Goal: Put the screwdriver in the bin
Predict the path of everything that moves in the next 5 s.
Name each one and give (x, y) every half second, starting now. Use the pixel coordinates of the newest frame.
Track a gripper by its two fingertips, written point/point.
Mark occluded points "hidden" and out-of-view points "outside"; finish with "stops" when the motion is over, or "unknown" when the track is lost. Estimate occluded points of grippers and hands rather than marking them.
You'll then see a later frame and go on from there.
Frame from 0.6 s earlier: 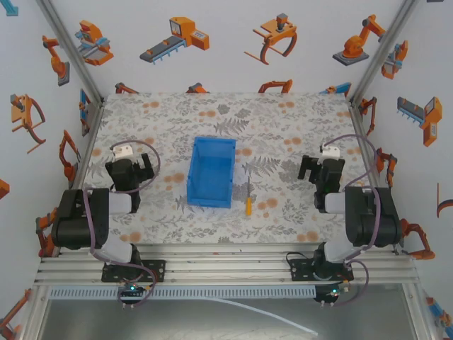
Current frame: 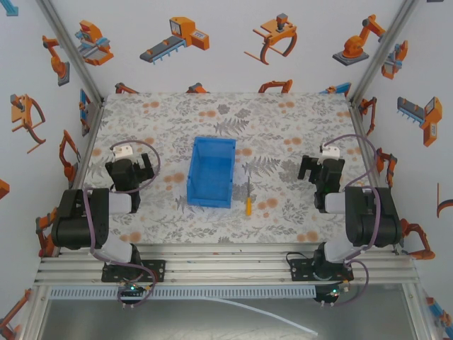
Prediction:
screwdriver with orange handle: (248, 197) (248, 197) (248, 197) (248, 197) (248, 197) (248, 197) (248, 197) (248, 197) (247, 193) (242, 176) (237, 159)
left gripper: (151, 177)/(118, 184) (152, 176)/(119, 182) (151, 171)/(118, 175) (146, 157)/(107, 157) (143, 174)/(99, 170) (145, 184)/(101, 179) (145, 187)/(101, 182) (146, 189)/(102, 184) stops
right gripper: (301, 178)/(333, 183) (301, 178)/(334, 182) (303, 170)/(336, 176) (301, 154)/(333, 167) (261, 195)/(294, 200) (244, 203)/(269, 205) (243, 207)/(263, 208) (243, 208)/(259, 209) (244, 205)/(251, 205) (239, 191)/(246, 191) (233, 177)/(240, 177)

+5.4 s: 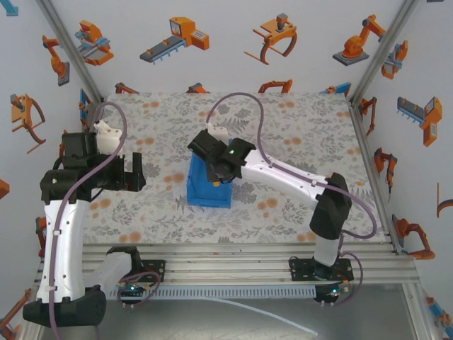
screwdriver with orange handle: (216, 164) (208, 170) (205, 174) (206, 174) (207, 178) stops
left gripper: (142, 189)/(98, 188) (143, 189)/(99, 189) (143, 189)/(99, 189) (143, 189)/(99, 190) (143, 190)/(99, 191) (143, 190)/(99, 191) (143, 190)/(100, 192) (140, 189)/(103, 195) (144, 181)/(111, 191) (148, 180)/(116, 188) (153, 181)/(120, 188)
right gripper: (212, 180)/(219, 180) (205, 184)/(212, 183) (203, 187)/(210, 186) (203, 186)/(211, 185) (201, 187)/(216, 186) (202, 176)/(224, 175) (213, 168)/(243, 169) (266, 173)/(304, 179) (307, 178)/(345, 189) (306, 183)/(341, 191) (304, 180)/(337, 187)

